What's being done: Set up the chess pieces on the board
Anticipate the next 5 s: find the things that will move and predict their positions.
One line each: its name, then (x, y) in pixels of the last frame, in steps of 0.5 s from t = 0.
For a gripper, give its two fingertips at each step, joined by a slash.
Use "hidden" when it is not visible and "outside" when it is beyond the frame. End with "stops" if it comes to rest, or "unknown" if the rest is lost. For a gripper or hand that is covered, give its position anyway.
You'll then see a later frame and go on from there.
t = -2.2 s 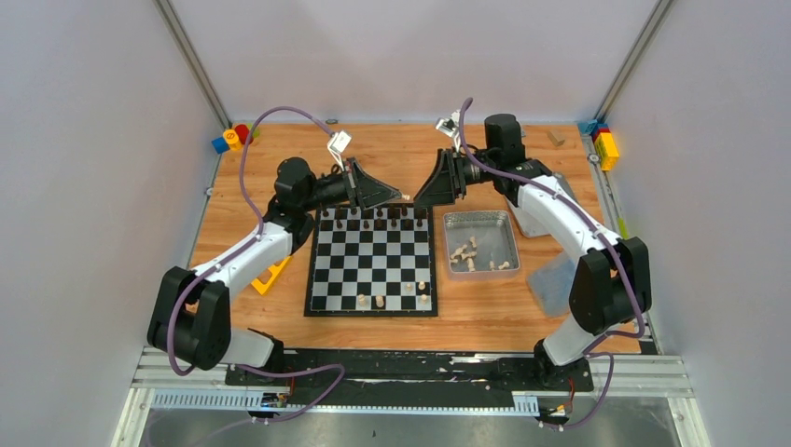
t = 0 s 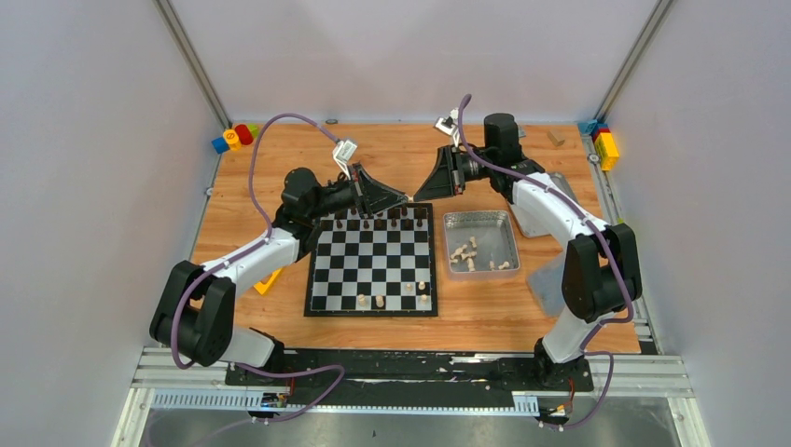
light wooden pawn: (410, 199) (411, 204) (412, 209) hidden hidden hidden hidden (398, 247) (398, 248) (400, 248) hidden
robot's left gripper: (406, 196)/(406, 196) (406, 199)/(408, 202) (394, 198)/(405, 214) (315, 194)/(338, 206) (275, 202)/(301, 204) stops
robot's right gripper: (414, 197)/(413, 196) (414, 197)/(414, 197) (418, 202)/(419, 201) (400, 243)/(401, 240) (390, 275)/(390, 273) (394, 271)/(396, 265) (401, 240)/(408, 233) (398, 243)/(406, 236) (396, 246)/(405, 238) stops

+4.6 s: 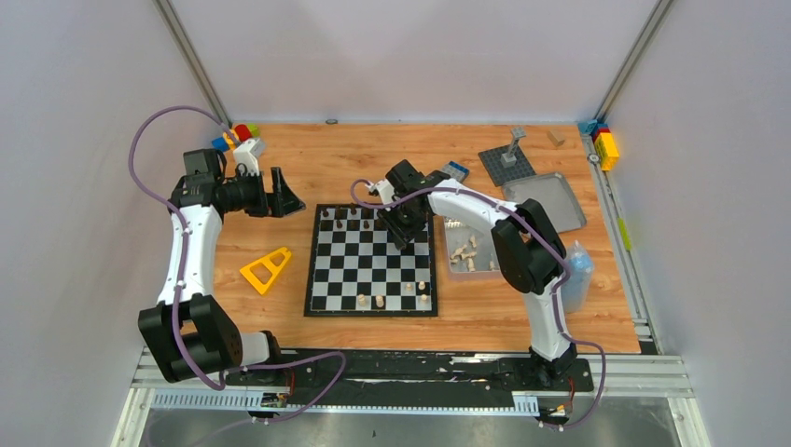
light wooden pawn: (400, 248) hidden (393, 240) (381, 231) (377, 227) (377, 225) (378, 226) hidden hidden hidden hidden
robot's left gripper: (280, 204)/(304, 204) (281, 203)/(304, 204) (290, 203)/(310, 206) (349, 214)/(357, 222) (373, 219)/(375, 222) (377, 222)/(379, 224) (377, 222)/(377, 222) (337, 256)/(337, 256) (320, 275)/(320, 275) (321, 282)/(321, 283) (321, 287)/(321, 287)
robot's right gripper: (398, 247)/(404, 242) (402, 247)/(407, 243) (403, 248)/(406, 244) (383, 236)/(384, 231) (379, 233)/(380, 229) (378, 230)/(379, 226) (380, 234)/(384, 222) (423, 223)/(431, 209) (436, 236)/(444, 223) (440, 240)/(448, 227) (442, 238)/(451, 226)

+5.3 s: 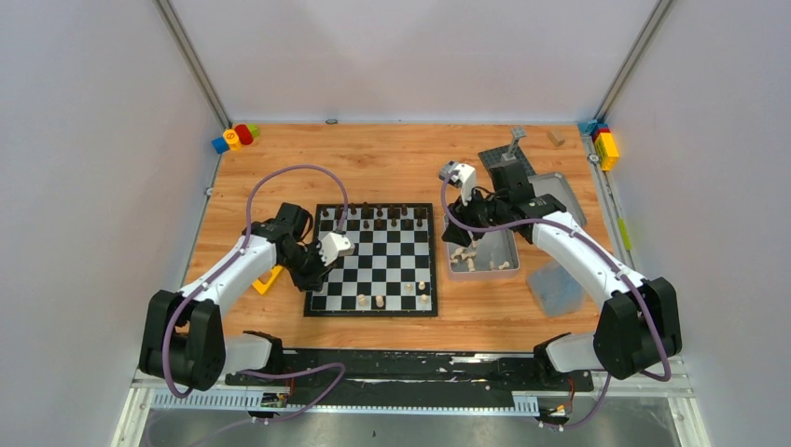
light wooden pawn: (472, 242) (472, 242) hidden hidden (473, 245) (474, 246) (475, 246) (475, 246) (475, 246) (472, 243) (450, 229)
robot's left gripper: (320, 286)/(321, 289) (316, 271)/(323, 288) (318, 249)/(330, 272) (320, 249)/(333, 273) (321, 248)/(333, 272) (322, 248)/(334, 272) (322, 248)/(335, 271) (322, 248)/(335, 271) (323, 248)/(336, 271) (325, 248)/(338, 271) (347, 224)/(359, 243)
robot's right gripper: (443, 237)/(452, 225) (457, 231)/(467, 221) (473, 251)/(484, 245) (472, 243)/(482, 237) (470, 240)/(478, 236) (472, 243)/(477, 241) (473, 244)/(476, 242) (471, 245)/(478, 241) (473, 246)/(479, 243) (476, 246)/(479, 244) (452, 232)/(454, 230)

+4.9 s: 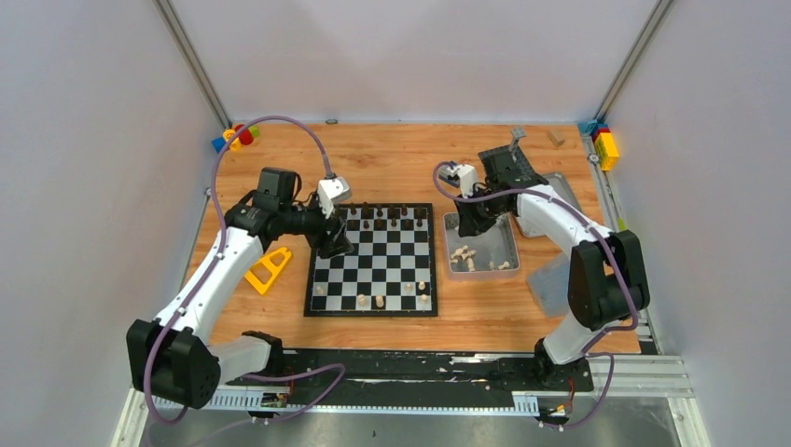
light wooden pawn: (457, 228) (405, 230) (398, 224) (399, 223) (400, 220) (403, 209) (406, 195) (408, 185) stops
robot's left gripper: (342, 227)/(354, 248) (377, 206)/(384, 212) (392, 221)/(397, 221) (396, 223)/(399, 223) (398, 224)/(399, 224) (398, 226)/(398, 226) (403, 193)/(403, 193) (403, 182)/(403, 182) (405, 184)/(405, 184) stops
robot's right gripper: (460, 234)/(462, 232) (408, 235)/(409, 232) (400, 230)/(401, 228) (397, 230)/(398, 227) (398, 229)/(399, 226) (411, 210)/(418, 197) (419, 188)/(421, 182) (415, 190)/(415, 188) stops

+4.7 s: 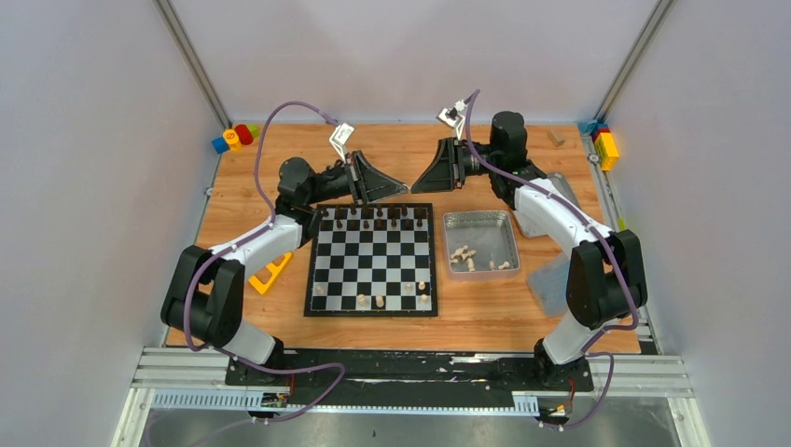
light wooden pawn: (408, 188) (408, 188) (408, 193) (394, 230) hidden hidden (397, 288) stops
robot's left gripper: (407, 187)/(407, 187) (407, 187)/(407, 187) (404, 190)/(408, 197) (366, 179)/(379, 194) (279, 191)/(299, 186) (270, 202)/(290, 196) (269, 198)/(289, 194) stops
robot's right gripper: (411, 189)/(410, 188) (410, 188)/(410, 188) (413, 192)/(412, 191) (415, 210)/(416, 208) (392, 264)/(393, 261) (399, 279)/(399, 275) (400, 286)/(400, 282) (397, 286)/(398, 282) (396, 290)/(396, 280) (395, 285)/(397, 271) (454, 236)/(464, 226)

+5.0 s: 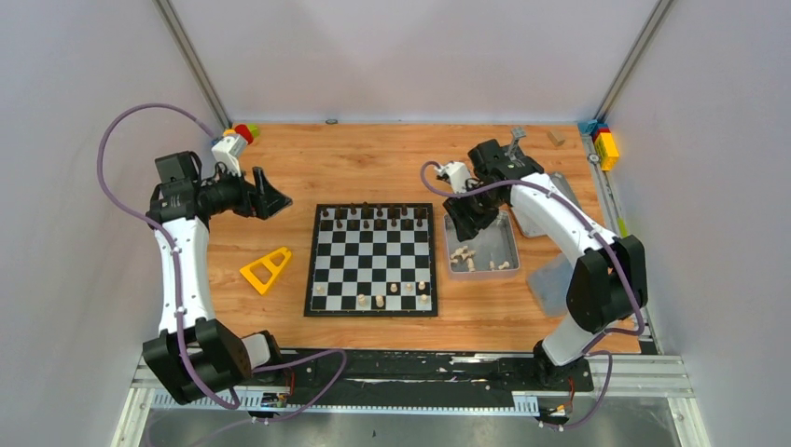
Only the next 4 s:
tall light wooden chess piece: (460, 251) (460, 251) (460, 251) (460, 250) (459, 248) (460, 244) (458, 226) (437, 201) (426, 195)
robot's left gripper: (268, 193)/(291, 200) (277, 193)/(301, 205) (278, 197)/(302, 207) (279, 198)/(303, 209) (278, 198)/(302, 209) (282, 200)/(305, 210) (323, 195)/(340, 210) (377, 175)/(385, 178) (412, 186)/(418, 185)
robot's right gripper: (459, 239)/(469, 230) (474, 247)/(485, 240) (467, 247)/(476, 239) (460, 250)/(467, 240) (460, 254)/(463, 247) (468, 250)/(469, 249) (469, 237)/(470, 236) (443, 202)/(444, 201) (433, 204)/(433, 203)

